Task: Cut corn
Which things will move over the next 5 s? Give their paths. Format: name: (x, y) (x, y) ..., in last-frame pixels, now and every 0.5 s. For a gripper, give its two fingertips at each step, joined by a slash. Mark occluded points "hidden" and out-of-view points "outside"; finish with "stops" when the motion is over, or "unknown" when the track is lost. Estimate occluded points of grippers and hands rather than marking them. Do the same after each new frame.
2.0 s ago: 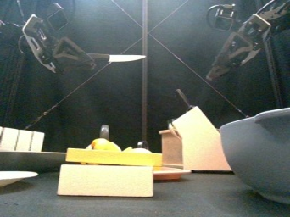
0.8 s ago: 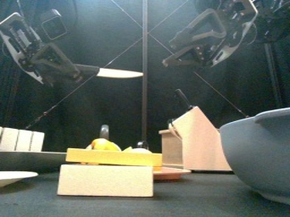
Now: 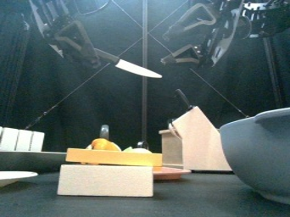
white knife with black handle: (124, 65) (126, 78) (128, 86) (128, 97) (128, 110) (127, 119) (126, 121) (126, 121) (125, 123) (123, 128) (122, 133)
left gripper: (99, 64)/(96, 68) (103, 72)/(99, 75) (103, 81)/(99, 85) (101, 92)/(97, 95) (100, 103)/(95, 107) (98, 112)/(93, 116) (97, 114)/(92, 117) (97, 114)/(92, 117) (96, 117)/(91, 120) (91, 126)/(87, 128) (89, 133)/(85, 135)
right gripper: (163, 37)/(161, 61) (170, 51)/(166, 73) (171, 69)/(166, 87) (170, 90)/(165, 103) (166, 115)/(163, 120) (163, 134)/(162, 133) (163, 139)/(161, 136) (161, 138)/(158, 135) (156, 140)/(154, 138) (155, 147)/(153, 145) (155, 151)/(154, 149)

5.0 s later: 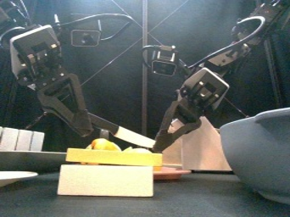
white knife with black handle: (122, 133) (125, 136) (124, 131) (124, 131) (124, 131) (124, 133) (123, 139) (123, 142) (121, 147) (120, 155) hidden
left gripper: (89, 133)/(85, 135) (89, 131)/(85, 134) (88, 102)/(84, 108) (94, 109)/(90, 115) (96, 122)/(92, 126) (98, 127)/(94, 130) (93, 140)/(90, 142) (91, 144)/(88, 146) (88, 150)/(86, 152) (84, 157)/(83, 158) (84, 159)/(82, 159)
right gripper: (155, 152)/(154, 149) (160, 158)/(158, 155) (158, 152)/(156, 149) (158, 152)/(156, 149) (158, 152)/(156, 149) (158, 153)/(156, 150) (159, 154)/(157, 151) (159, 156)/(157, 153) (158, 161)/(156, 157) (159, 165)/(156, 161) (161, 170)/(158, 165)

